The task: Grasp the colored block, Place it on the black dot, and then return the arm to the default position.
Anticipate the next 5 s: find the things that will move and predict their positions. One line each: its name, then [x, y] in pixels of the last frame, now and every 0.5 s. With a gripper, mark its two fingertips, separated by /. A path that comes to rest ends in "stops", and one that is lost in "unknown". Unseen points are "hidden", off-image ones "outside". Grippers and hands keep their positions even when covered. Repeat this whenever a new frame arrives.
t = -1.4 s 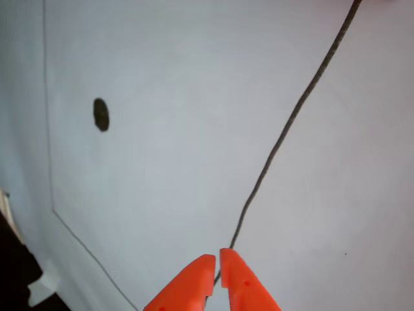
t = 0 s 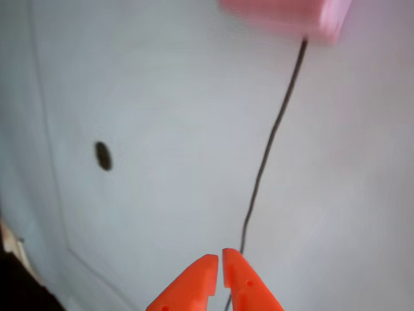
pink foam cube: [286, 5] [245, 66] [204, 127] [163, 188] [188, 193] [212, 198] [179, 207] [158, 217] [154, 233] [158, 247] [178, 256]
orange gripper: [213, 255]/[228, 249] [214, 255]/[229, 249] [215, 254]/[230, 248] [215, 254]/[230, 248] [185, 249]/[230, 248] [154, 244]/[230, 247] [81, 254]/[230, 247] [37, 261]/[229, 248] [37, 262]/[229, 249] [57, 259]/[229, 249] [105, 254]/[230, 249]

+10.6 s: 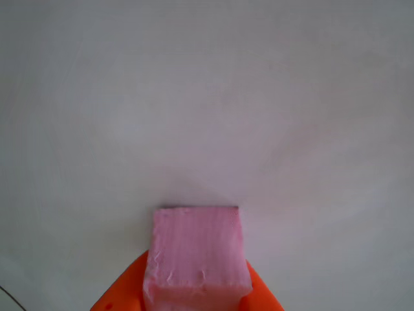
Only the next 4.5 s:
pink foam cube: [197, 268] [179, 267] [149, 290] [177, 163] [205, 148] [173, 136] [141, 123] [116, 113] [99, 106] [83, 99]
orange gripper: [153, 249]/[230, 250] [127, 247]/[230, 249] [30, 265]/[228, 249] [18, 267]/[228, 247] [186, 249]/[227, 248] [195, 252]/[226, 248] [204, 254]/[226, 249] [210, 255]/[225, 249] stops

